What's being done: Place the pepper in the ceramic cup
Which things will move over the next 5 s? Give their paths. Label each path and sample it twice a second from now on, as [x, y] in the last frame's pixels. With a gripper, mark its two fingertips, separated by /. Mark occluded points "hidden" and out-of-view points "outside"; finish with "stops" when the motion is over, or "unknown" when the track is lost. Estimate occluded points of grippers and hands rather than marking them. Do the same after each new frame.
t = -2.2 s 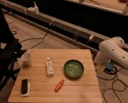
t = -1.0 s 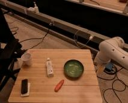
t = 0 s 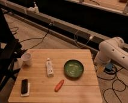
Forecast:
red pepper: [59, 86] [59, 86] [59, 86] [59, 86] [59, 86] [59, 86] [59, 86] [57, 85] [53, 78] [49, 67] [44, 59]
robot's right gripper: [99, 73]/[96, 61] [93, 76]/[88, 64] [78, 80]/[71, 69] [71, 82]/[64, 71] [67, 85]/[59, 75] [64, 88]/[56, 79] [62, 88]/[57, 81] [59, 85]/[58, 84] [55, 79]/[54, 77] [51, 64]/[50, 62] [50, 61]/[49, 59]

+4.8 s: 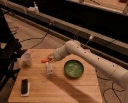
red pepper: [47, 60] [39, 59] [31, 57] [26, 56] [25, 55] [23, 55] [26, 54] [27, 52] [25, 52] [25, 53] [25, 56]
robot's right gripper: [50, 61]/[49, 59] [49, 61]/[49, 59] [35, 60]/[34, 58] [28, 56]/[27, 54] [28, 56]/[27, 54] [25, 58]/[24, 56] [29, 55]/[29, 53] [29, 52]/[29, 50] [28, 56]/[25, 50] [29, 57]/[24, 47] [29, 58]/[24, 48]

